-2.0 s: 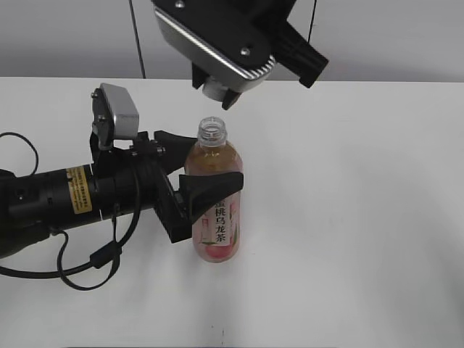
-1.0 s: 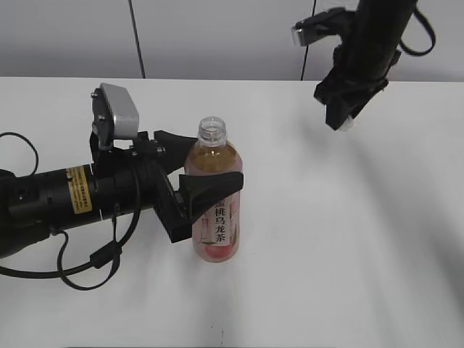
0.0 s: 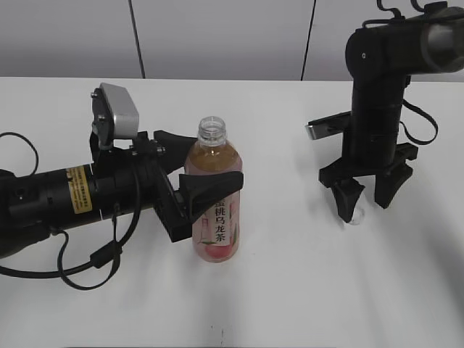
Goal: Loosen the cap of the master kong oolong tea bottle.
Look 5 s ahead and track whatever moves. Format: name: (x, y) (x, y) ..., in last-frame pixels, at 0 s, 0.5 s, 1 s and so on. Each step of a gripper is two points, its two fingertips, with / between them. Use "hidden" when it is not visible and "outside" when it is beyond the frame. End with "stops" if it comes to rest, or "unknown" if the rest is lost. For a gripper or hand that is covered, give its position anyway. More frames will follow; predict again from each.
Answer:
robot's left gripper: (222, 153)/(238, 177) (222, 153)/(238, 177) (221, 151)/(237, 174) (220, 150)/(237, 174) (222, 152)/(238, 177) (223, 151)/(242, 183) (220, 134)/(240, 166) (217, 121)/(239, 153) (204, 80)/(229, 115) (183, 36)/(211, 67) (145, 23)/(168, 61)
robot's right gripper: (346, 220)/(376, 208) (420, 169)/(459, 154) outside stops

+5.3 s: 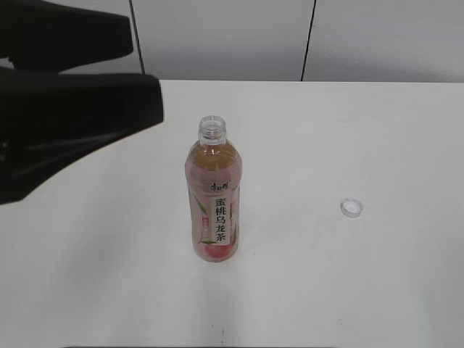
robot's left gripper: (126, 42)/(140, 92) (104, 75)/(106, 132) outside outside outside outside stops

